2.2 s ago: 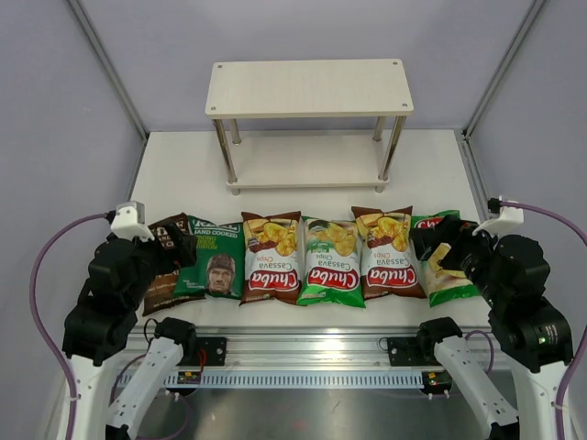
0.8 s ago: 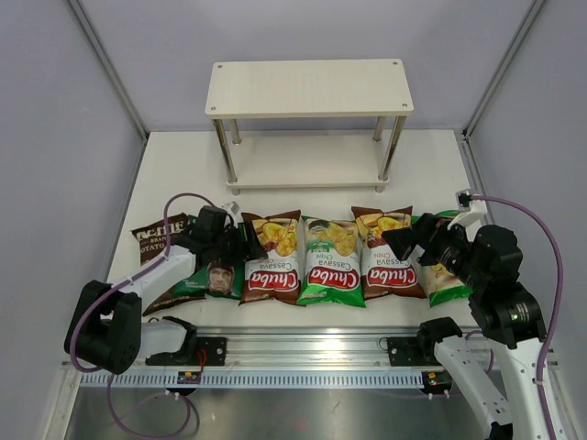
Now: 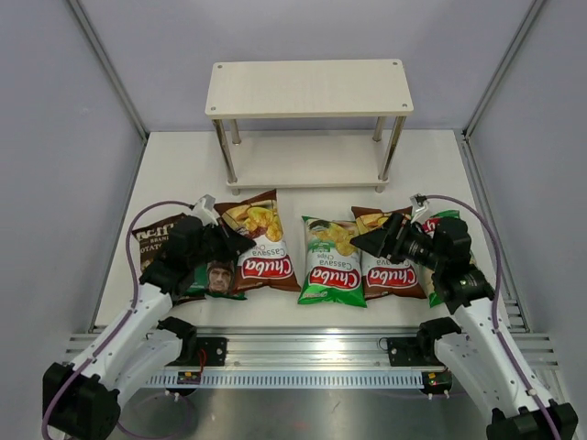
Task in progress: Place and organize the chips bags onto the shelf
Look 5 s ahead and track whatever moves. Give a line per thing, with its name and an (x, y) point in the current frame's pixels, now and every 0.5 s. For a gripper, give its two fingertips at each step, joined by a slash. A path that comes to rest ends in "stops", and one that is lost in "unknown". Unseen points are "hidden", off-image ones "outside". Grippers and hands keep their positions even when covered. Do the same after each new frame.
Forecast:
brown Chuba cassava chips bag: (260, 243) (254, 210) (245, 198) (246, 198) (261, 180) (302, 135) (353, 87) (374, 72) stops
robot's left gripper: (253, 242)/(253, 242) (245, 215)/(246, 215) (231, 208)/(231, 208) (233, 208)/(233, 208) (230, 202)/(234, 197) (196, 210)/(220, 202) (192, 234)/(222, 233) stops
robot's right gripper: (352, 241)/(366, 245) (305, 272)/(312, 269) (259, 264)/(274, 253) (256, 242)/(273, 230) (264, 224)/(269, 221) (302, 177)/(308, 176) (369, 85)/(372, 90) (374, 91)/(376, 99) (376, 90)/(377, 99) (375, 86)/(378, 107) (381, 102)/(390, 134)

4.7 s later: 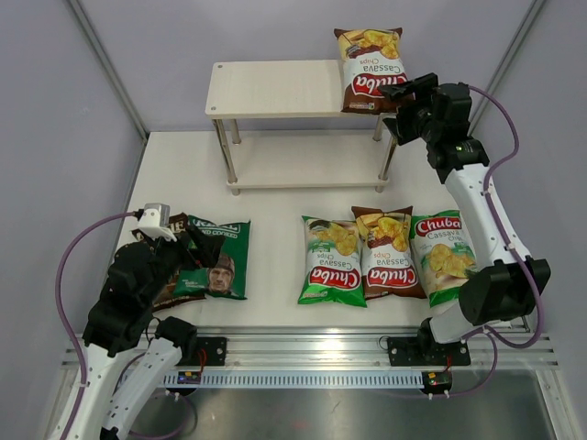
brown Chuba cassava chips bag: (387, 253) (387, 253) (387, 253) (387, 253) (387, 252) (384, 246) (384, 232) (381, 216) (382, 201) (387, 194) (358, 192)
robot's left gripper: (192, 235)/(223, 235) (192, 235)/(223, 235) (192, 235)/(223, 235) (195, 235)/(226, 236) (197, 235)/(228, 236) (199, 236)/(229, 236) (239, 239)/(263, 241) (307, 245)/(327, 261) (341, 234)/(357, 255) (363, 233)/(367, 239) (336, 238)/(339, 243)
robot's right gripper: (380, 89)/(386, 120) (390, 107)/(401, 137) (392, 187)/(417, 203) (389, 217)/(416, 231) (384, 233)/(400, 243) (386, 230)/(389, 232) (392, 214)/(393, 217) (393, 201)/(393, 204) (404, 195)/(402, 198) (409, 193)/(407, 196) (401, 186)/(395, 202)

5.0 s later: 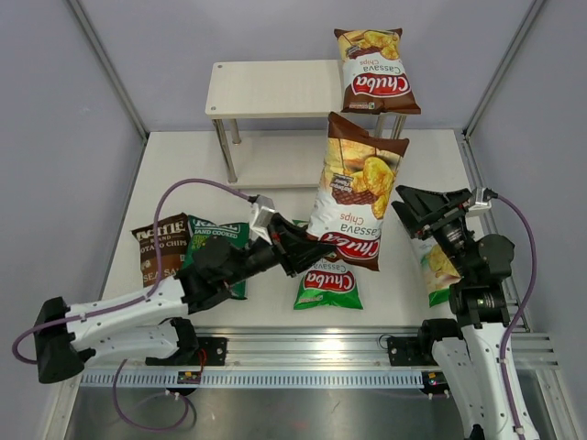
brown Chuba cassava chips bag: (356, 192) (349, 220) (354, 226) (355, 227) (372, 219) (377, 203) (384, 199) (373, 195) (290, 142) (273, 93) (285, 73)
robot's left gripper: (332, 238)/(335, 243) (323, 262)/(322, 268) (330, 273)/(328, 278) (336, 276)/(332, 281) (342, 264)/(326, 293) (335, 241)/(331, 266) (353, 227)/(348, 255) (344, 233)/(343, 241) (280, 184)/(283, 184) (260, 118)/(264, 113) (284, 99)/(289, 93)
robot's right gripper: (399, 187)/(394, 201) (384, 217)/(376, 201) (379, 218)/(380, 203) (386, 203)/(370, 199) (389, 202)/(388, 200) (409, 188)/(407, 186) (419, 192)/(418, 189) (415, 194)/(411, 185) (412, 181)/(426, 188) (417, 196)/(435, 204) (419, 201)/(439, 207)

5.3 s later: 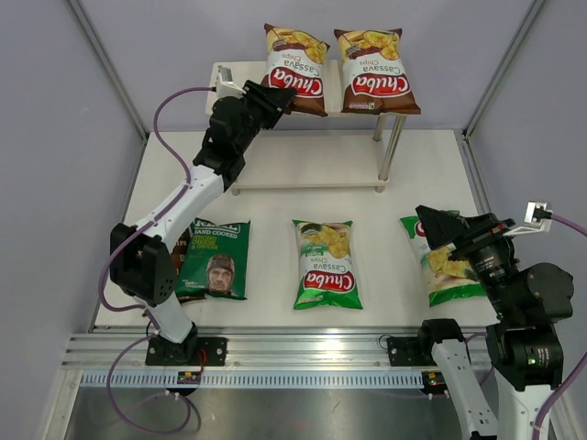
brown Chuba cassava chips bag: (295, 71) (305, 69) stops
robot's left gripper: (290, 97)/(294, 90) (300, 97)/(304, 91) (301, 95)/(306, 88) (292, 101)/(307, 81) (274, 107)/(290, 86) (279, 100)/(284, 95) (278, 101)/(290, 88) (232, 116)/(254, 94) (140, 171)/(166, 145) (132, 256)/(151, 229) (140, 264)/(162, 241)
robot's right gripper: (421, 206)/(441, 210) (423, 210)/(442, 214) (423, 211)/(443, 215) (423, 211)/(443, 215) (423, 210)/(442, 215) (422, 210)/(440, 215) (422, 210)/(440, 215) (406, 210)/(425, 213) (378, 216)/(394, 217) (371, 227)/(383, 221) (366, 262)/(376, 236)

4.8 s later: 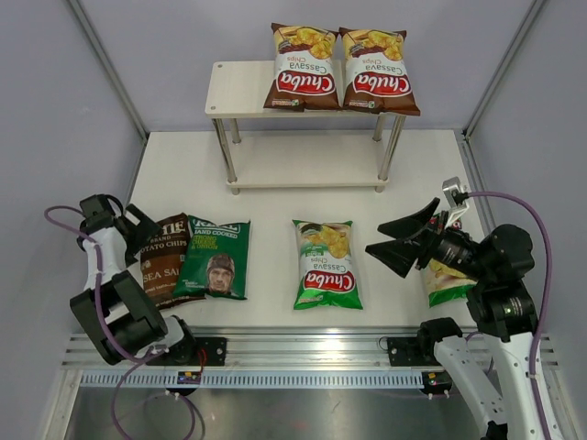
dark brown Kettle sea salt chips bag: (169, 263) (167, 260) (154, 252) (152, 227) (199, 198) (240, 199) (276, 201) (292, 200) (308, 192) (315, 183) (318, 175)
robot's left gripper: (137, 258)/(158, 234) (151, 263)/(163, 251) (142, 245)/(144, 244) (138, 221)/(138, 221) (185, 191)/(185, 191) (247, 197)/(247, 197) (262, 193)/(262, 193) (274, 197)/(275, 197) (235, 191)/(245, 207) (244, 199)/(245, 221) (229, 205)/(230, 225)
robot's right gripper: (367, 246)/(379, 226) (367, 272)/(377, 243) (361, 260)/(371, 235) (339, 230)/(347, 219) (305, 229)/(314, 217) (282, 224)/(297, 208) (296, 224)/(313, 209) (291, 232)/(292, 225) (310, 220)/(310, 215) (308, 208)/(308, 203) (316, 205)/(316, 199)

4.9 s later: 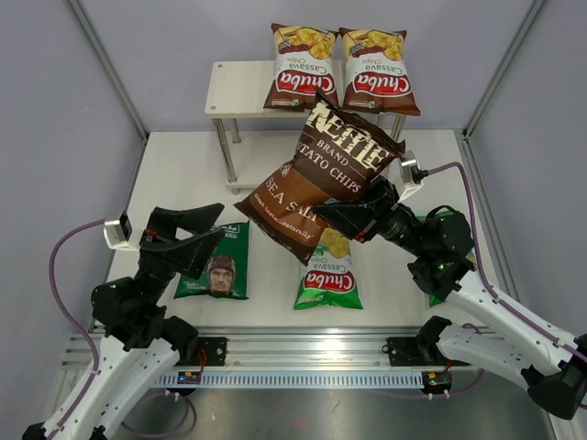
dark brown Kettle sea salt chips bag: (321, 176) (306, 173) (291, 177) (243, 114) (201, 55) (211, 63) (237, 66) (245, 69) stops
robot's left gripper: (222, 204)/(223, 227) (265, 211)/(259, 230) (271, 227)/(269, 232) (244, 191)/(246, 193) (201, 98)/(203, 95) (203, 88)/(204, 83) (228, 89)/(230, 84) (236, 95)/(237, 90) (236, 104)/(242, 88) (189, 118)/(204, 92) (149, 173)/(171, 154)
robot's right gripper: (316, 205)/(316, 200) (304, 204)/(303, 198) (293, 209)/(293, 202) (324, 197)/(341, 178) (363, 206)/(384, 190) (395, 219)/(413, 202) (411, 228)/(428, 210) (414, 231)/(430, 214) (418, 233)/(433, 215) (405, 224)/(425, 212) (367, 243)/(391, 229)

